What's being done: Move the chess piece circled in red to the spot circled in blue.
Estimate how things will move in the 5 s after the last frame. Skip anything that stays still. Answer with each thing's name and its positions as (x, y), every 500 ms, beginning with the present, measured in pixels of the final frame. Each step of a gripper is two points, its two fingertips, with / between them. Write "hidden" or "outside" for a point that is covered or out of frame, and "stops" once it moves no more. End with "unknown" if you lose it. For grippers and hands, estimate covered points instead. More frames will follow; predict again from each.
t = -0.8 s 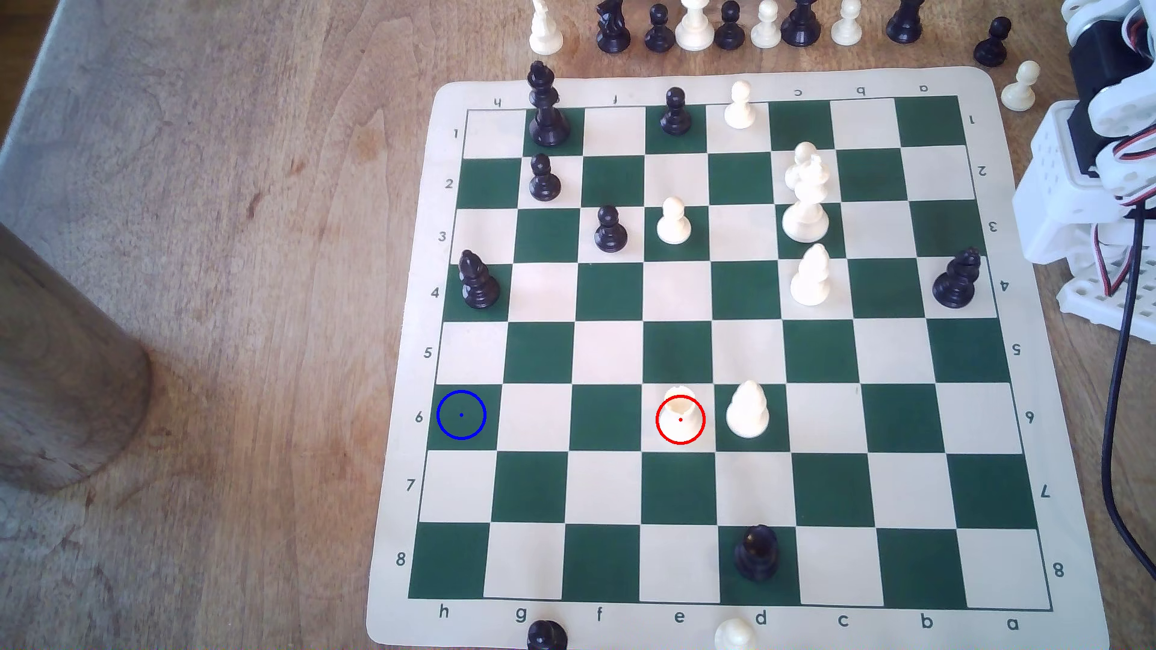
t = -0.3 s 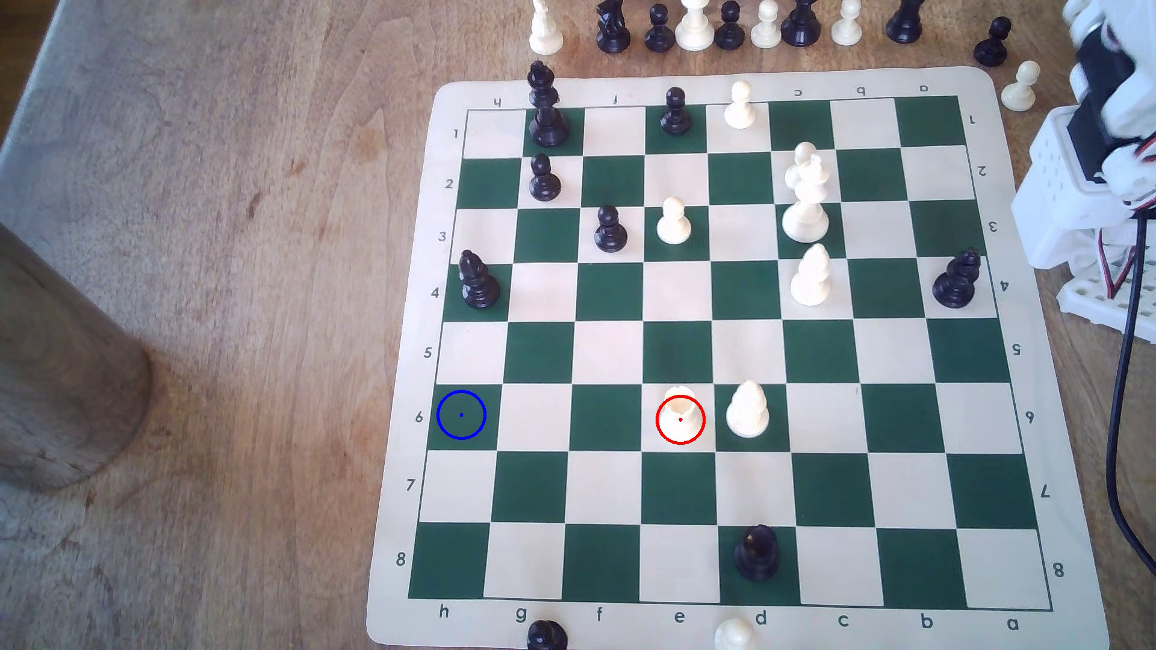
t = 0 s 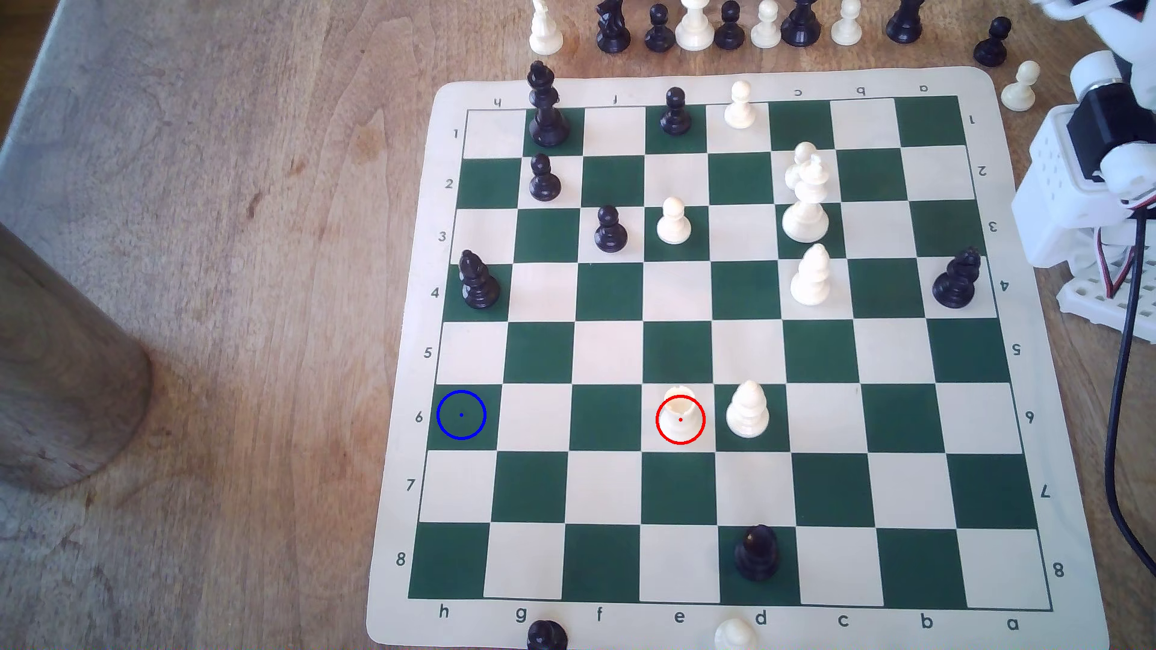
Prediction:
white chess piece: (679, 412) (679, 412) (679, 412) (679, 412) (679, 412) (679, 412) (679, 412) (679, 412) (679, 409) (629, 388) (519, 378)
gripper: outside (744, 48)/(746, 58) (749, 224)/(763, 251) (718, 295)/(739, 344) (699, 354)/(720, 402) (690, 386)/(710, 433) (670, 393)/(688, 439) (658, 397)/(671, 430) (663, 403)/(670, 422) (633, 389)/(639, 408) (501, 355)/(504, 374)

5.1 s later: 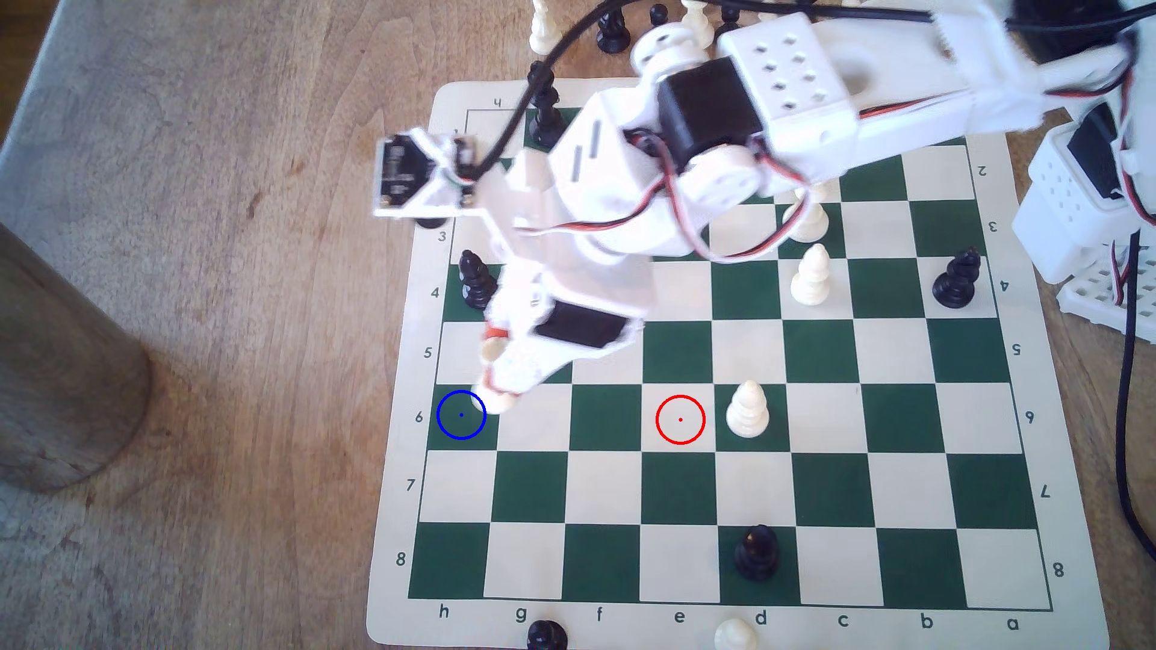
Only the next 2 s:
white chess piece: (495, 377) (470, 374) (455, 392) (459, 399) (457, 404)
gripper: (486, 358)/(489, 377) (459, 354)/(460, 373) (446, 371)/(447, 389) (449, 380)/(451, 398) (455, 383)/(460, 440)

